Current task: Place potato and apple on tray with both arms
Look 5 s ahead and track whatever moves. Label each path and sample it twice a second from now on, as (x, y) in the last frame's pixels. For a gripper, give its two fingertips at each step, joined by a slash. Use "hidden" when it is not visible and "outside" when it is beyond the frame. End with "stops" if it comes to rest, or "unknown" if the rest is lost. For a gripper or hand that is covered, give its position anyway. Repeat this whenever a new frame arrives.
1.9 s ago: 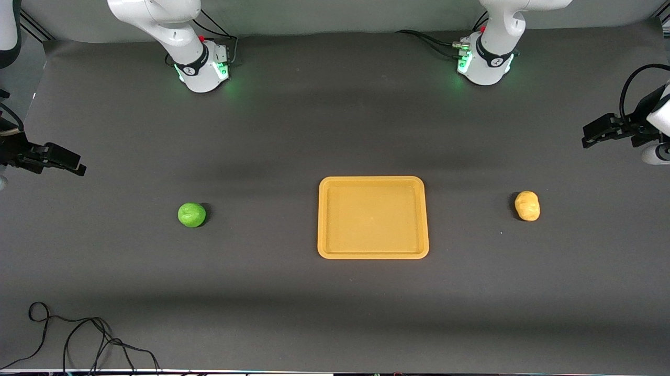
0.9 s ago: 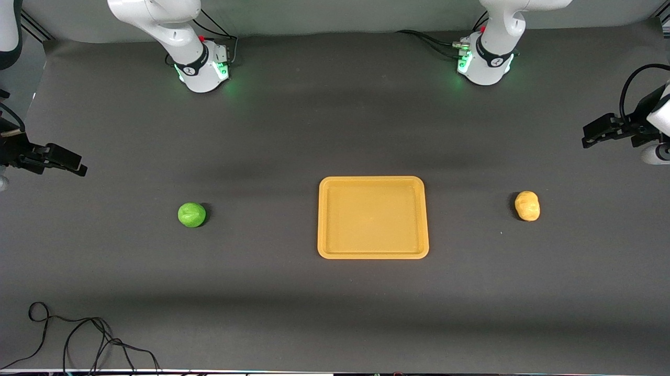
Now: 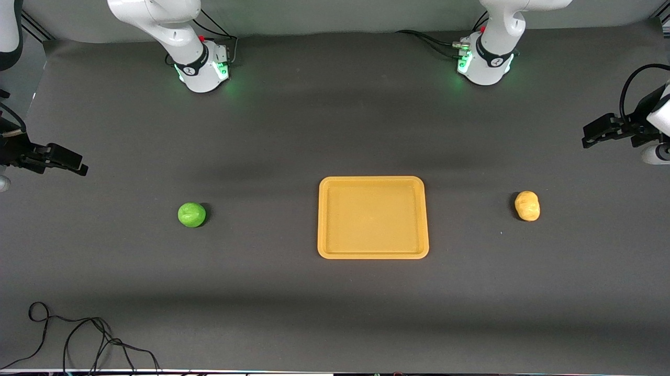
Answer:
yellow potato: (528, 206) (528, 206) (528, 206) (528, 206) (528, 206) (528, 207) (511, 205) (479, 199) (432, 190) (403, 193) (394, 205)
robot's left gripper: (586, 144)/(631, 143) (572, 166)/(615, 165) (543, 199)/(578, 199) (534, 210)/(565, 210) (517, 212)/(545, 212) (518, 212)/(538, 212) (515, 213)/(534, 213) (472, 202)/(491, 200) (424, 193)/(443, 187) (394, 203)/(411, 195) (387, 213)/(403, 205)

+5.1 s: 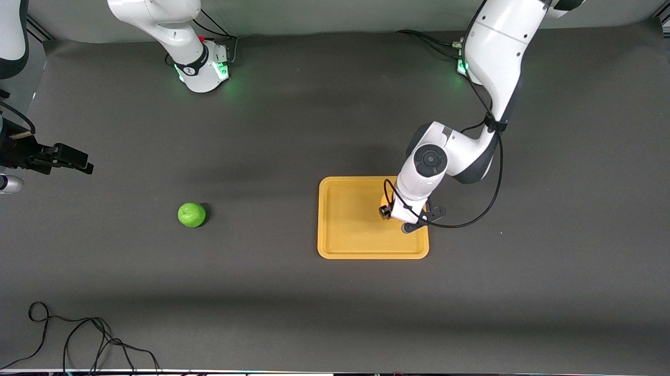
robot's left gripper: (387, 216)/(403, 208) (389, 220)/(405, 211) (391, 225)/(416, 213) (447, 200)/(481, 193) (551, 164)/(593, 164) (595, 140)/(639, 139) (591, 137)/(634, 137) (592, 137)/(635, 136) (594, 135)/(636, 134) (587, 138)/(628, 137) (569, 151)/(608, 151)
robot's right gripper: (52, 170)/(90, 170) (52, 170)/(91, 170) (52, 170)/(91, 170) (69, 180)/(106, 180) (124, 202)/(157, 200) (152, 208)/(181, 206) (167, 214)/(195, 212) (172, 214)/(198, 212) (177, 214)/(199, 213) (165, 225)/(187, 224) (161, 225)/(189, 222)

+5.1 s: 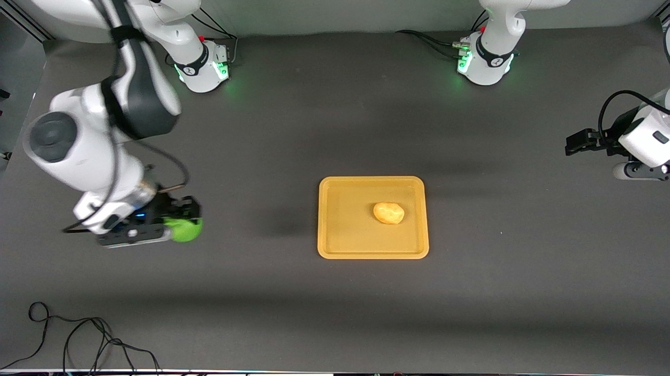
green apple: (184, 225) (292, 212) (351, 207) (351, 212) (349, 215) stops
robot's left gripper: (568, 151)/(607, 151) (564, 154)/(602, 153) (564, 153)/(602, 152) (564, 153)/(602, 152) (564, 154)/(602, 152) (564, 154)/(603, 152) (564, 154)/(605, 153) (564, 154)/(605, 153) (564, 154)/(605, 153) (553, 154)/(593, 153) (549, 161)/(588, 159)
robot's right gripper: (169, 224)/(197, 221) (277, 210)/(305, 210) (335, 203)/(360, 204) (339, 212)/(361, 213) (335, 214)/(357, 215) (335, 215)/(356, 216) (332, 216)/(361, 217) (317, 207)/(349, 211) (229, 195)/(268, 197) (122, 176)/(163, 175) (56, 172)/(95, 174)

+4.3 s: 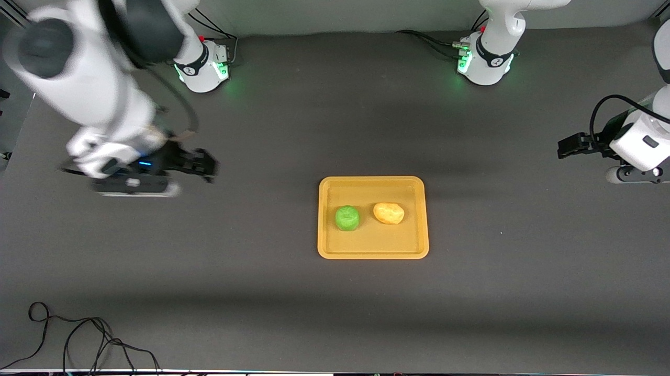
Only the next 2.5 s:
robot's left gripper: (561, 154)/(602, 153) (549, 155)/(589, 153) (547, 170)/(585, 168) stops
robot's right gripper: (168, 179)/(209, 180) (71, 175)/(111, 175) (51, 171)/(90, 173) (50, 169)/(89, 171) (53, 161)/(91, 163) (53, 161)/(91, 162)

